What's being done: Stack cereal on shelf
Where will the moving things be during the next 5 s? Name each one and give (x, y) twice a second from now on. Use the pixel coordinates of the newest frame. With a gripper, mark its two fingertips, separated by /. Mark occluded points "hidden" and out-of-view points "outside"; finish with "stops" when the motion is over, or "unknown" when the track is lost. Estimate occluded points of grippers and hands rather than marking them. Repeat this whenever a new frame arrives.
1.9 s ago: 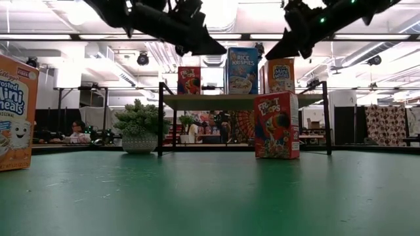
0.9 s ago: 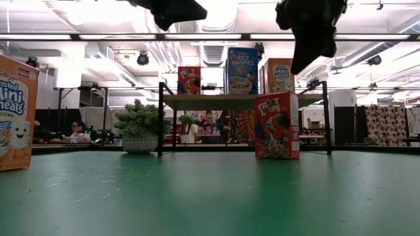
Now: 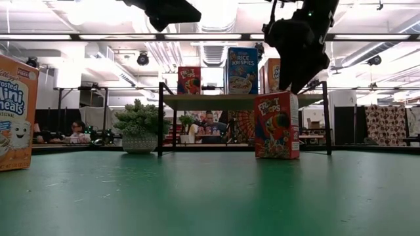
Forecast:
red Froot Loops cereal box: (277, 125) (277, 125) (278, 125) (271, 118) (245, 88) (222, 67) (210, 63) (198, 59) (194, 60) (196, 66) (198, 71)
robot's left gripper: (199, 19)/(199, 17) (198, 20)/(198, 19) (198, 20)/(198, 18) (193, 10)/(193, 8) outside outside outside stops
robot's right gripper: (284, 91)/(293, 96) (284, 100)/(291, 101) (284, 100)/(290, 101) (285, 99)/(289, 101) (258, 60)/(263, 66) (227, 18)/(232, 27) outside/(206, 7) (198, 24)/(201, 27) (207, 51)/(208, 50) (205, 54)/(206, 54) (200, 51)/(202, 52)

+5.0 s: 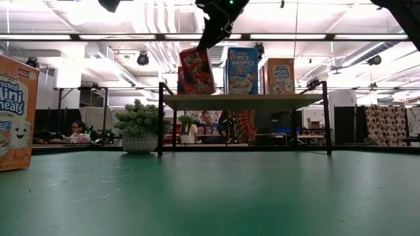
robot's left gripper: outside outside outside outside outside outside outside outside (178, 6)/(177, 2) (192, 32)/(190, 28) (193, 51)/(192, 48)
robot's right gripper: (200, 51)/(202, 52) (196, 54)/(199, 56) (196, 54)/(198, 56) (195, 54)/(198, 56) (196, 40)/(201, 45) (206, 3)/(208, 10) (226, 13)/(225, 18) (249, 9)/(246, 14) (256, 12)/(252, 17) (259, 22)/(255, 27) (260, 26)/(256, 30)

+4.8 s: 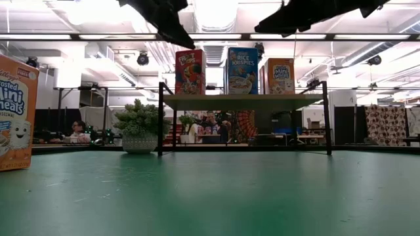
robot's left gripper: (194, 47)/(192, 44) (192, 55)/(190, 52) (193, 58)/(191, 55) (193, 58)/(191, 55) (189, 58)/(189, 56) (187, 60)/(187, 58) (190, 68)/(190, 66) (190, 69)/(191, 66) (190, 69)/(191, 66) (189, 63)/(189, 60) (179, 45)/(179, 40)

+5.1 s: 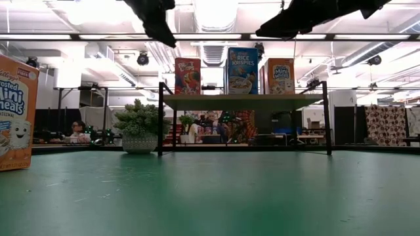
robot's left gripper: (175, 47)/(175, 43) (172, 62)/(172, 61) (174, 60)/(174, 60) (175, 53)/(175, 53) (183, 52)/(183, 52) (179, 55)/(179, 55) (178, 63)/(178, 63) (177, 64)/(177, 64) (178, 63)/(178, 63) (165, 31)/(165, 29) outside

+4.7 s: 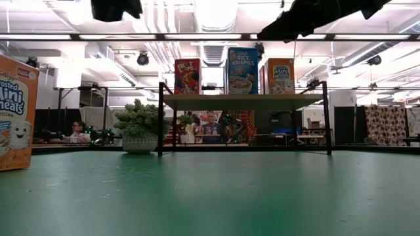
orange Mini Wheats cereal box: (13, 113) (13, 113) (13, 113) (13, 113) (14, 113) (14, 113) (14, 113) (13, 112) (16, 100) (110, 34) (166, 25)
robot's left gripper: (140, 21)/(141, 18) outside (23, 11)/outside outside/(19, 31) outside/(1, 59) outside/(6, 58) outside/(6, 70) outside/(0, 72) outside/(1, 59) (101, 19)/(108, 4) outside
robot's right gripper: (263, 32)/(258, 36) (261, 29)/(257, 33) (261, 28)/(256, 31) (261, 29)/(256, 31) (261, 29)/(256, 31) (261, 29)/(256, 31) (261, 29)/(256, 31) (261, 29)/(256, 31) (261, 29)/(256, 31) (280, 7)/(271, 13) outside

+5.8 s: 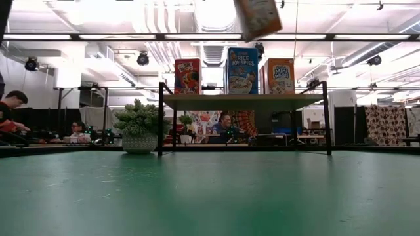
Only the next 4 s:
orange Mini Wheats cereal box: (256, 9) (269, 30) (282, 50) (287, 63) (288, 64) (290, 70) stops
robot's left gripper: outside outside (286, 29)/(292, 26) (284, 43)/(290, 41) (285, 44)/(292, 42) (284, 45)/(293, 42) (282, 21)/(291, 17) outside outside
robot's right gripper: outside outside outside outside outside outside outside outside (303, 1)/(297, 8)

